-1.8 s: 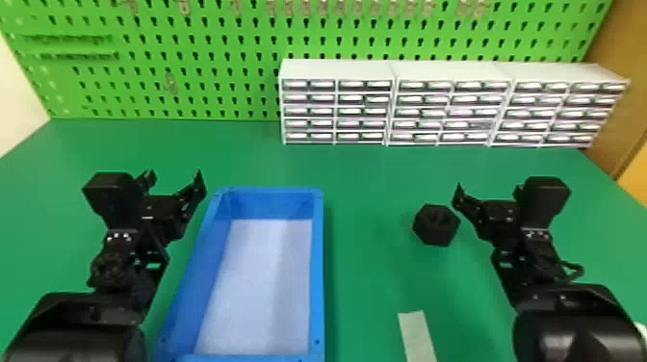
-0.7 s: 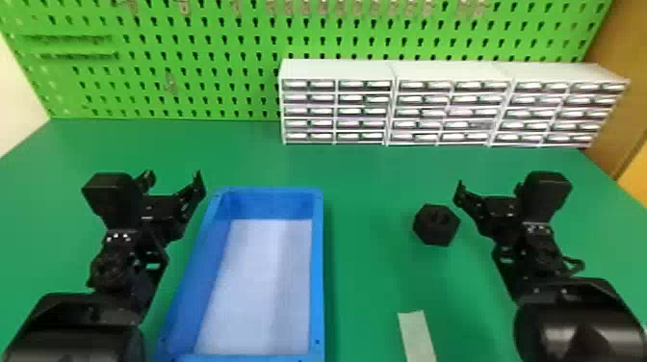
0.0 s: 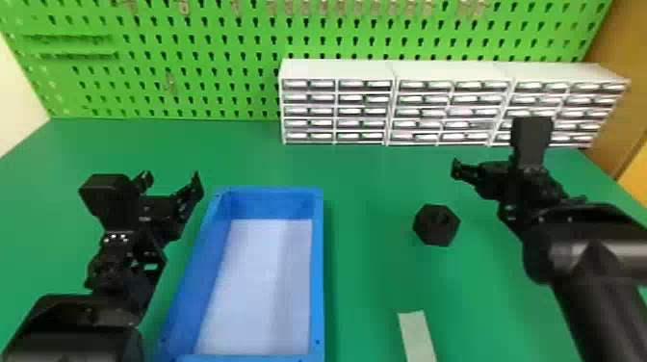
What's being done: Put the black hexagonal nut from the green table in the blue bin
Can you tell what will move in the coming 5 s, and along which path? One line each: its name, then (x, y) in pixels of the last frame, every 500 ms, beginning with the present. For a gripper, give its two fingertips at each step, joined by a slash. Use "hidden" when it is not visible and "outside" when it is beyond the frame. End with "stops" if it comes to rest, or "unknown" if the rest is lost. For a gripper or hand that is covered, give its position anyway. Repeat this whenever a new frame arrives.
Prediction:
robot's right gripper: (458, 160)/(508, 158) (450, 164)/(495, 161) (450, 179)/(494, 173) (452, 192)/(496, 186) (447, 202)/(490, 194) (447, 209)/(490, 203) (439, 214)/(482, 208) (438, 217)/(481, 212) (442, 220)/(472, 216) (452, 220)/(461, 218) (453, 219)/(461, 218)

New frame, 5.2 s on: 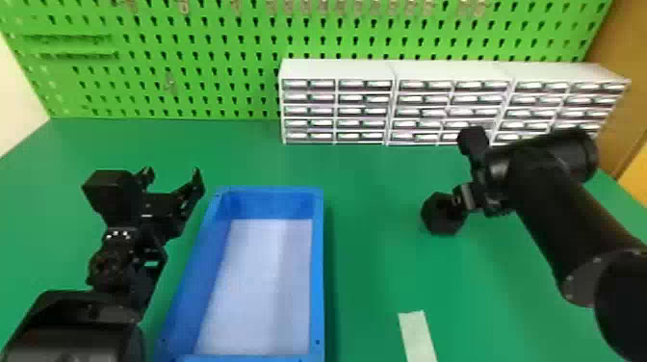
black hexagonal nut: (444, 213) (437, 185) (422, 160) (393, 151) (354, 152) (315, 153) (276, 181) (254, 215) (247, 244) (248, 259) (252, 262)
robot's right gripper: (453, 210)/(462, 208) (446, 181)/(455, 180) (433, 155)/(442, 154) (416, 136)/(425, 135) (377, 130)/(386, 128) (323, 145)/(332, 141) (279, 168)/(287, 162) (258, 204)/(265, 196) (247, 235)/(254, 227) (250, 244)/(258, 233) (248, 253)/(275, 216)

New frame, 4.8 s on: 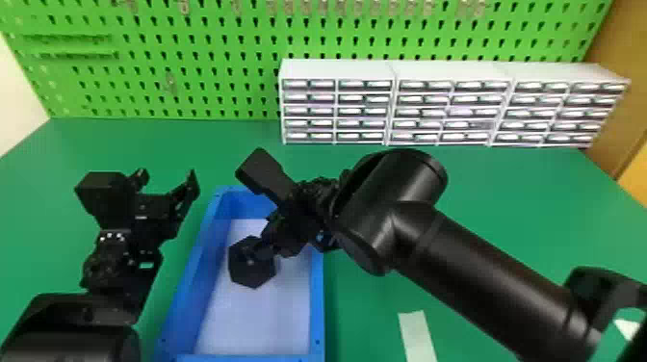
robot's right gripper: (248, 250)/(268, 223) (250, 253)/(279, 214) (254, 239)/(286, 202) (276, 198)/(311, 169) (319, 165)/(356, 146) (357, 142)/(396, 131) (391, 139)/(435, 132) (410, 146)/(458, 144) (418, 161)/(467, 160) (425, 169)/(473, 170) (426, 172)/(474, 173)

